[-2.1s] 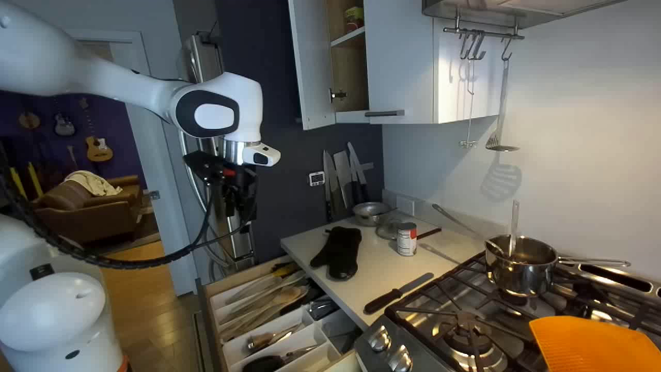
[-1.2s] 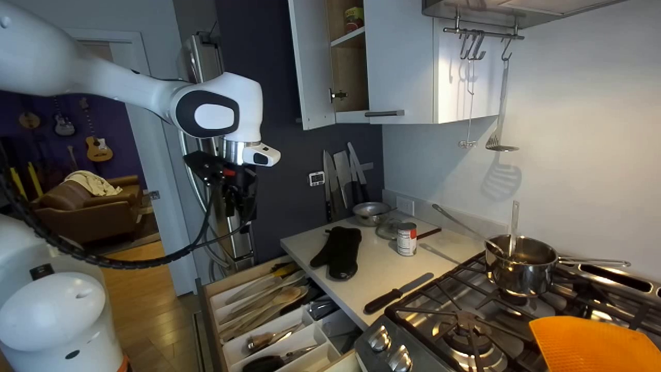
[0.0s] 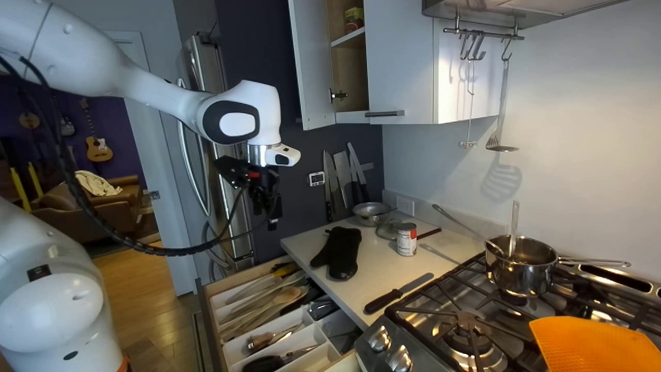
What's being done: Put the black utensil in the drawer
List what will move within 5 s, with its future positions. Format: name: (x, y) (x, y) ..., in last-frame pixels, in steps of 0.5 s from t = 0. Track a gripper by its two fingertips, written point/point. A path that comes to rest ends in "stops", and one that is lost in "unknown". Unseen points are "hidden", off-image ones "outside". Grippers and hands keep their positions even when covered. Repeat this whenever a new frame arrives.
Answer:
black-handled metal spatula: (397, 295) (397, 295) (397, 295) (397, 295) (397, 295) (397, 295) (397, 295) (397, 295) (396, 293) (394, 294) (378, 293)
gripper: (272, 230)/(258, 216) (315, 247)/(301, 234) (349, 270)/(334, 256) (374, 284)/(358, 269) (383, 291)/(366, 276) (383, 292)/(366, 277) (388, 298)/(370, 284) (390, 303)/(376, 293) (389, 302)/(382, 297) (388, 302)/(382, 298) (378, 309)/(371, 304)

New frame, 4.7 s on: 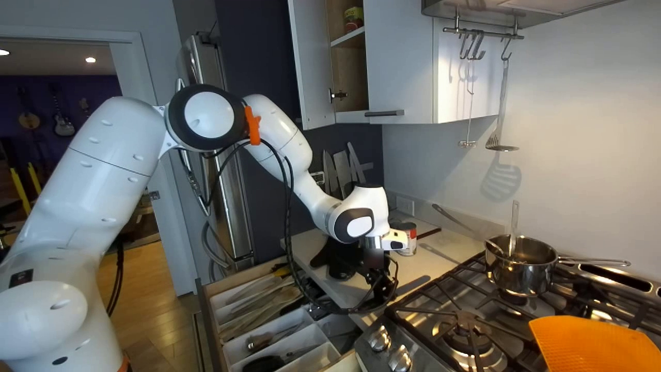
black-handled metal spatula: (393, 295) (364, 293) (332, 293) (300, 293) (285, 292) (279, 298) (272, 306) (265, 319) (264, 328) (264, 336) (263, 343)
gripper: (385, 305)/(379, 300) (366, 310)/(358, 305) (326, 307)/(318, 302) (286, 309)/(278, 304) (280, 306)/(272, 301) (276, 306)/(267, 301) (263, 319)/(255, 313) (253, 332)/(246, 325) (258, 330)/(253, 322) (261, 333)/(256, 326) (254, 341)/(250, 333)

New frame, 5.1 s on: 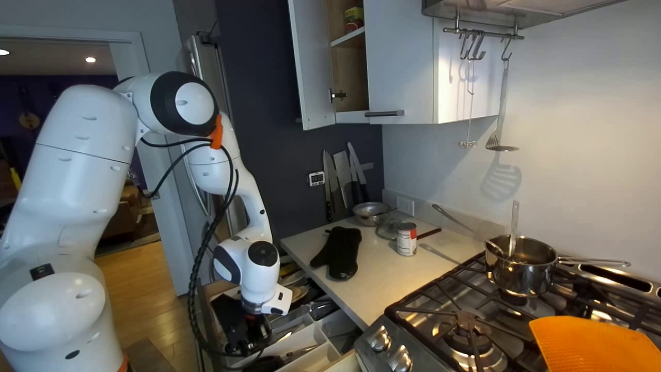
gripper: (254, 341)/(250, 333) (257, 339)/(252, 331) (255, 342)/(251, 334) (252, 345)/(248, 337) (252, 345)/(247, 338) (253, 351)/(248, 344) (254, 353)/(243, 338) (262, 347)/(247, 325) (267, 344)/(254, 321) (285, 322)/(272, 299) (300, 295)/(285, 277)

